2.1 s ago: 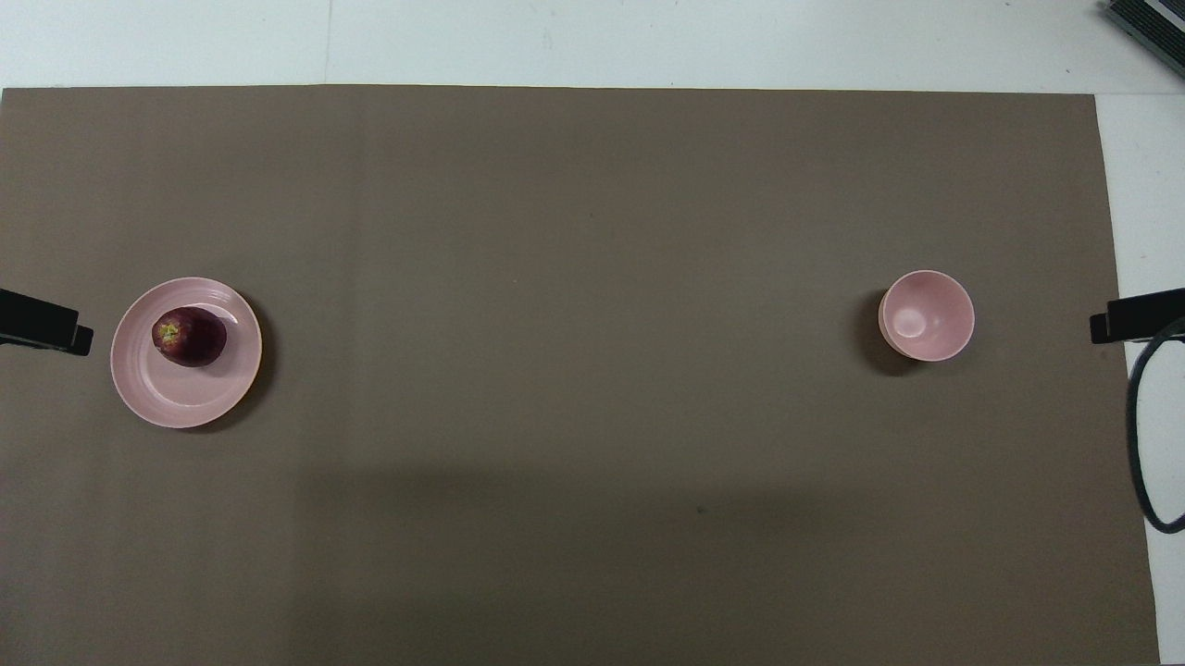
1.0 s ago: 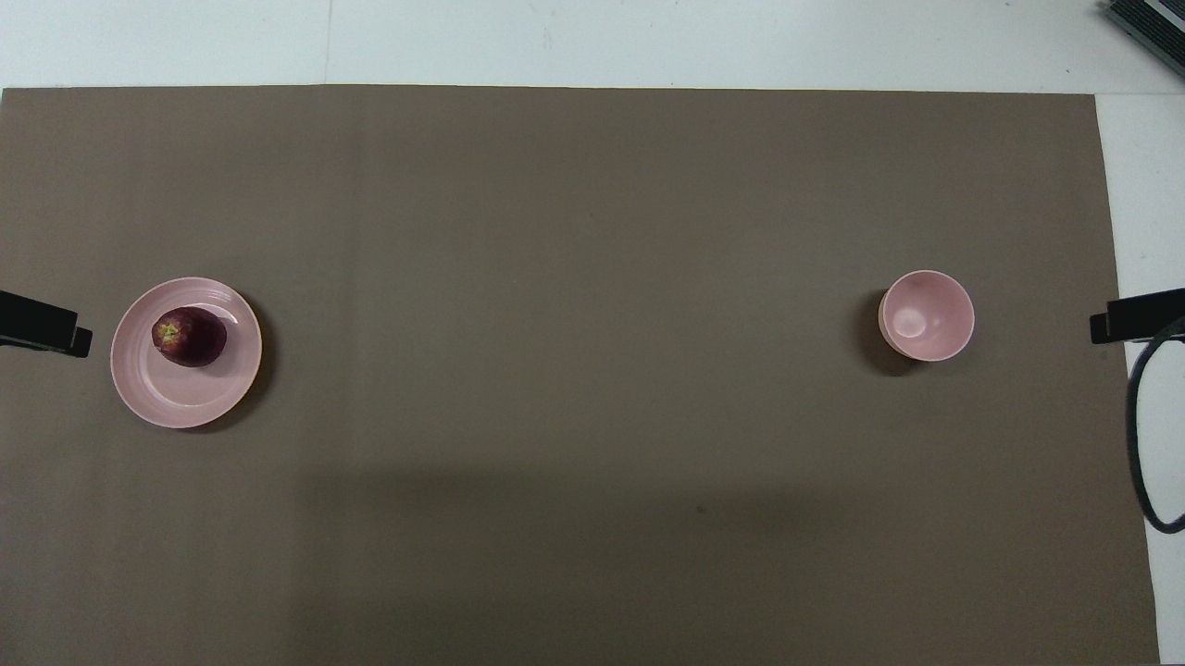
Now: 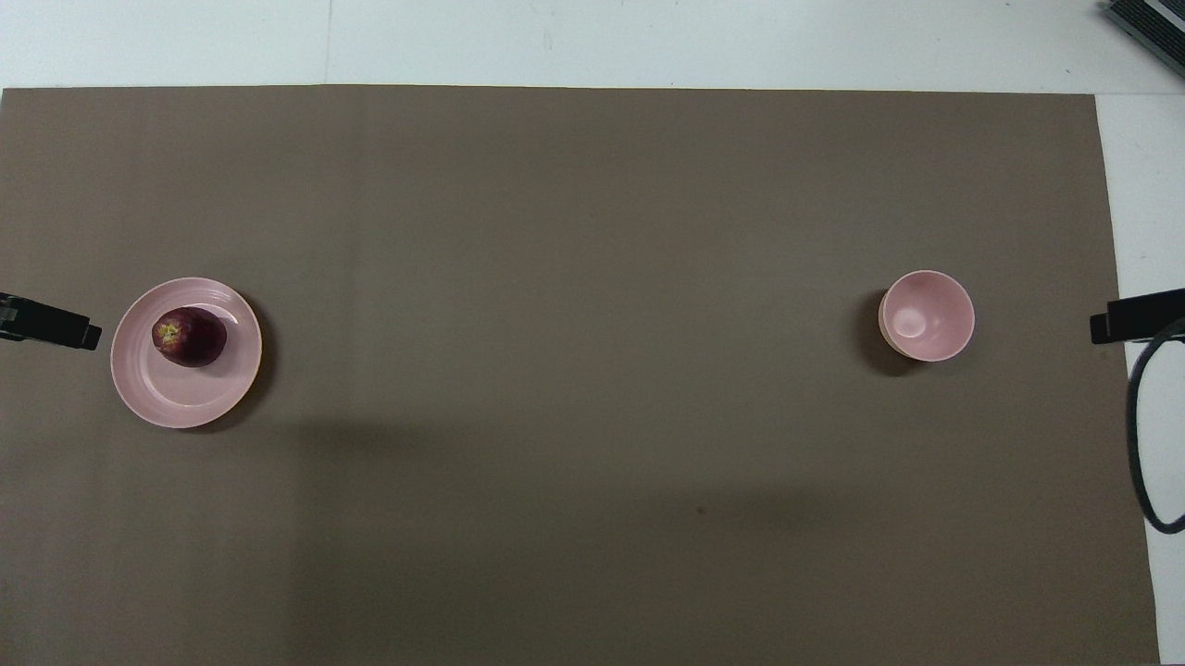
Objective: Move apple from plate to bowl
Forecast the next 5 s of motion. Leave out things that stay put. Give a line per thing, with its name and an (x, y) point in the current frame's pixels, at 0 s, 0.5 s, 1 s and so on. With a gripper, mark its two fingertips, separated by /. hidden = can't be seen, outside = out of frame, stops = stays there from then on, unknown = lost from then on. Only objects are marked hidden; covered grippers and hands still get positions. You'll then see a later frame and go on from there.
dark red apple: (189, 335) (189, 335) (189, 335) (189, 335) (191, 336) (204, 341) (235, 348) (307, 352) (431, 359) (567, 362) (678, 379)
robot's left gripper: (86, 336)/outside (125, 336)/(45, 320) (182, 332)/(112, 318) (207, 330)/(140, 316) (217, 337)/(159, 326) (248, 345)/(195, 340) (262, 345)/(207, 344) (330, 342)/(279, 363) (465, 339)/(421, 383) (597, 322)/(560, 383) (735, 348)/(701, 417)
robot's right gripper: outside/(1101, 330) outside/(1101, 330) outside/(1101, 330) outside/(1101, 330) outside/(1100, 351) (1140, 375)/(1041, 376) (1019, 366)/(940, 365) (906, 361)/(851, 348) (809, 367)/(779, 349) (751, 376)/(734, 359) (718, 386)/(701, 369)

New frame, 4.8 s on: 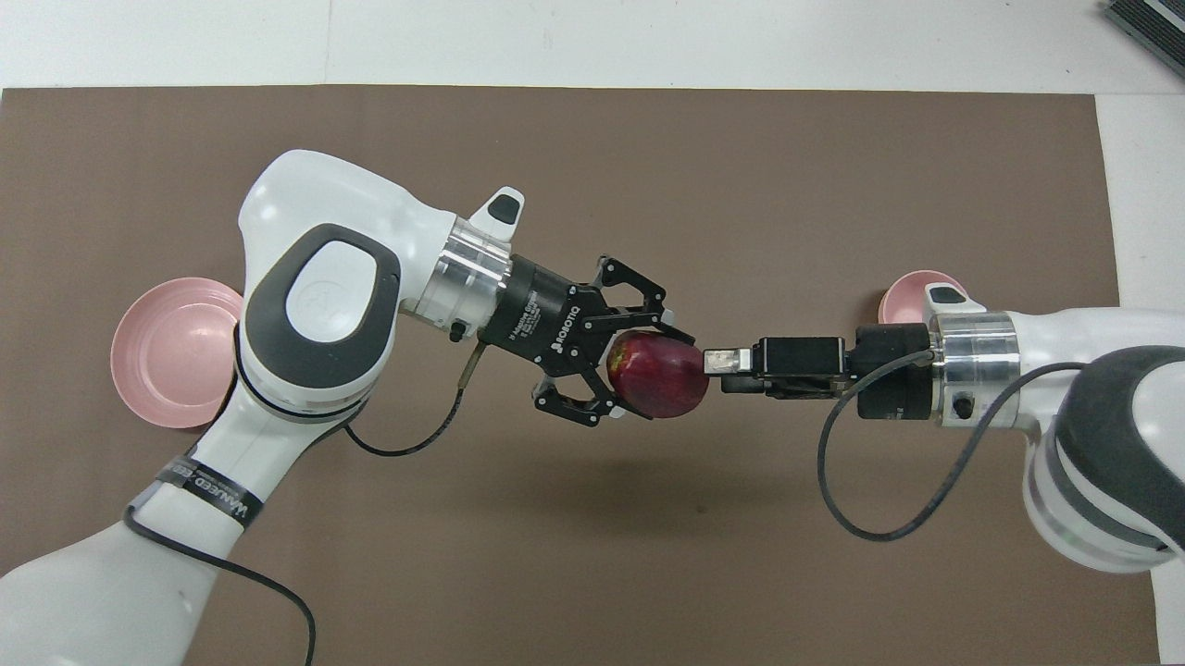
dark red apple: (657, 374) (706, 386) (730, 394) (731, 397) (739, 396) (768, 394) (890, 367) (948, 321) (943, 308) stops
robot's left gripper: (689, 341)/(652, 407) (756, 354)/(723, 424) (760, 359)/(727, 429) (760, 362)/(726, 432) (759, 355)/(717, 442) (677, 340)/(627, 417) (570, 297)/(519, 370) (485, 273)/(433, 341) (425, 269)/(353, 313) (354, 270)/(269, 278) (309, 277)/(219, 268)
robot's right gripper: (721, 380)/(704, 363) (719, 392)/(702, 376) (718, 394)/(702, 378) (718, 396)/(702, 381) (724, 395)/(708, 379) (763, 393)/(740, 382) (895, 364)/(852, 368) (976, 306)/(914, 334) (967, 249)/(909, 293) (966, 252)/(913, 297) (963, 265)/(912, 309)

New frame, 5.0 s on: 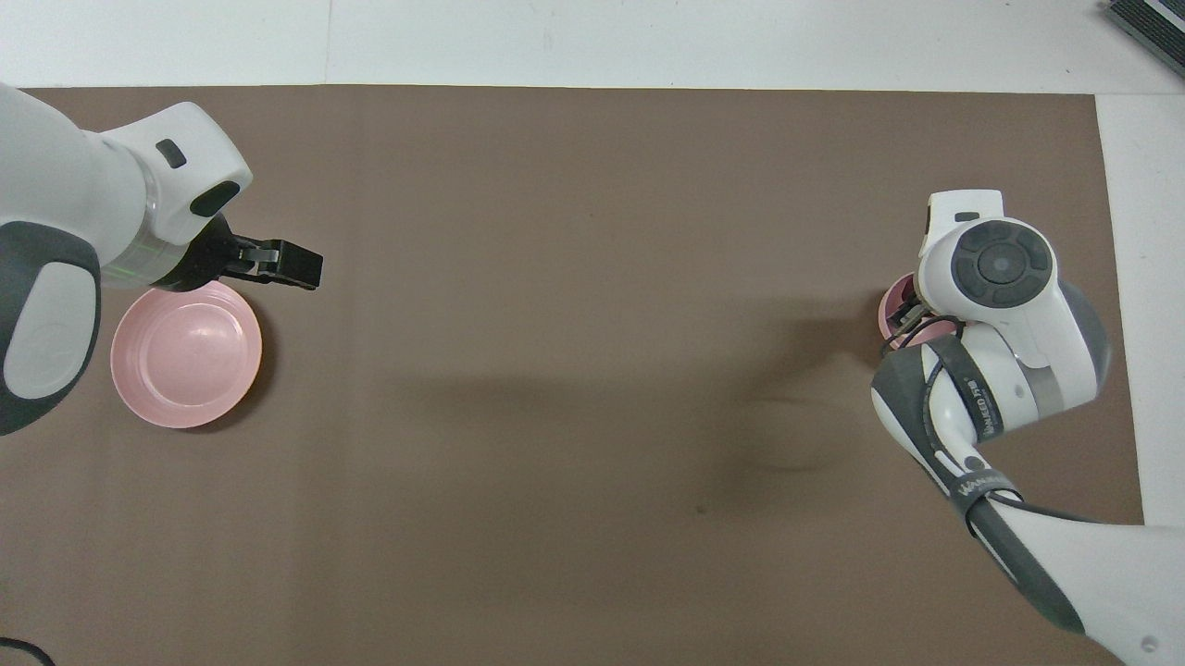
robot's left gripper: (309, 277)/(218, 268) (243, 275)/(150, 271) (113, 309)/(8, 300) (97, 293)/outside stops
robot's right gripper: (963, 265)/(912, 309) (964, 274)/(915, 316) (959, 276)/(910, 318) (958, 276)/(910, 318) (960, 276)/(909, 319) (963, 274)/(909, 320) (976, 262)/(917, 305) (1003, 264)/(929, 294) (1072, 299)/(979, 306) outside/(1077, 330) outside/(1119, 350)

